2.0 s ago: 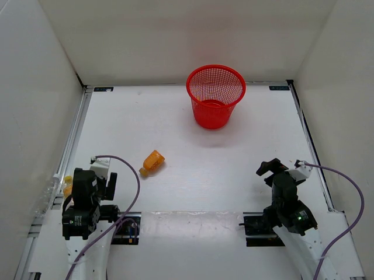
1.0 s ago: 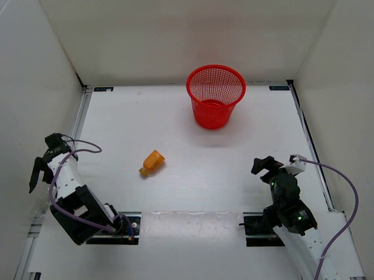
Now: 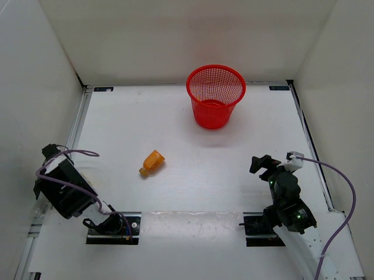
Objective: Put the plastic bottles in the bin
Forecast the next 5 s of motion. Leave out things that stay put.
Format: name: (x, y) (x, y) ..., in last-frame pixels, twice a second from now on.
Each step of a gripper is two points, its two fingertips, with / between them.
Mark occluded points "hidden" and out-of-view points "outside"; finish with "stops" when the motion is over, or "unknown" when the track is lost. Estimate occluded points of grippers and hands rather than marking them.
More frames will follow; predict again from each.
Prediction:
clear plastic bottle with blue cap: (47, 195) (47, 195) (47, 196) (46, 190) (57, 146) (124, 111) (155, 118) (158, 121) (164, 113) (189, 83) hidden
small clear bottle with yellow cap: (84, 187) (93, 183) (89, 185) stops
robot's left gripper: (38, 199)/(60, 202) (37, 198)/(58, 205) (38, 196)/(51, 201) (40, 197)/(52, 202) (38, 143)/(53, 147) (113, 109)/(123, 118) (151, 120)/(156, 130) (152, 120)/(157, 130) (144, 119)/(155, 134) (98, 132)/(119, 142) (79, 168)/(101, 170)
robot's right gripper: (254, 157)/(272, 163) (254, 156)/(273, 162) (253, 156)/(272, 162) (253, 156)/(273, 161) (250, 154)/(270, 159) (212, 126)/(224, 120) (171, 115)/(178, 103) (163, 111)/(169, 103) (159, 107)/(162, 103) (195, 64)/(209, 63) (210, 84)/(230, 83)

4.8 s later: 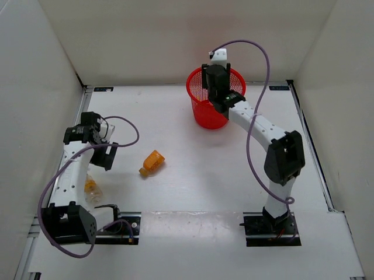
small clear bottle with yellow cap: (91, 187) (91, 187) (90, 187) (87, 159) (104, 115) (133, 113) (140, 115) (141, 116) (158, 99) hidden (213, 114)
robot's left gripper: (85, 163)/(107, 169) (75, 183)/(97, 183) (80, 192)/(100, 188) (88, 188)/(101, 184) (98, 111)/(110, 119) (138, 112)/(144, 125) (139, 115)/(145, 127) (137, 115)/(144, 127) (125, 112)/(140, 127) (111, 132)/(128, 145) (143, 143)/(154, 158)
robot's right gripper: (208, 76)/(222, 75) (208, 76)/(230, 74) (205, 85)/(228, 83) (207, 88)/(230, 86) (191, 104)/(207, 95) (159, 103)/(166, 90) (140, 101)/(148, 90) (138, 100)/(140, 97) (147, 94)/(152, 92) (206, 59)/(216, 59) (211, 78)/(233, 76)

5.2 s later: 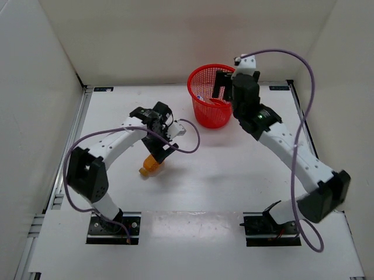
orange plastic bottle: (152, 163) (152, 163) (154, 137) (161, 114) (165, 115) (166, 112) (179, 95) hidden (221, 107) stops
robot's left gripper: (150, 148)/(161, 163) (150, 152)/(162, 165) (153, 135)/(162, 142) (161, 102)/(167, 112) (165, 105)/(170, 114) (163, 106)/(168, 116) (114, 83)/(137, 94) (81, 150)/(104, 156) (84, 151)/(106, 155) (82, 164)/(106, 165) (84, 170)/(107, 169)
robot's right gripper: (218, 83)/(241, 83) (227, 104)/(250, 106) (220, 109)/(243, 107) (174, 134)/(187, 120) (154, 128)/(165, 112) (151, 126)/(159, 116) (172, 95)/(187, 88) (212, 71)/(231, 69) (231, 80)/(255, 79) (284, 142)/(307, 152) (284, 154)/(304, 168)

